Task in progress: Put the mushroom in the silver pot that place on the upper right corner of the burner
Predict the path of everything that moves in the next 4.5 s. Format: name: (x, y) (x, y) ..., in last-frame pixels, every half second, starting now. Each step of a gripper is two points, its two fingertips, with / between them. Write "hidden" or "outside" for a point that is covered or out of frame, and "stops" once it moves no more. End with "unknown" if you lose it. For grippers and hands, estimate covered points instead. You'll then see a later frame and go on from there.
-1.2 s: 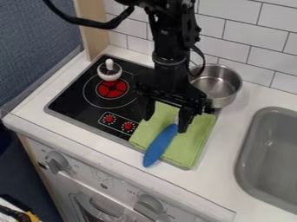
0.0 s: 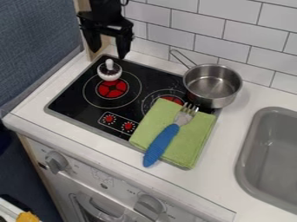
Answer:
white toy mushroom: (110, 71) (110, 71) (111, 72) (143, 57) (194, 62) (228, 81) (225, 86) (220, 89) (214, 89) (209, 89)
black robot gripper: (95, 52)/(122, 58) (101, 63)/(119, 66) (107, 73)/(116, 74) (139, 57)/(148, 58) (189, 61)/(199, 63) (222, 79)/(233, 81) (218, 87)/(230, 89) (210, 89)/(227, 93) (200, 87)/(226, 93) (192, 85)/(224, 94)

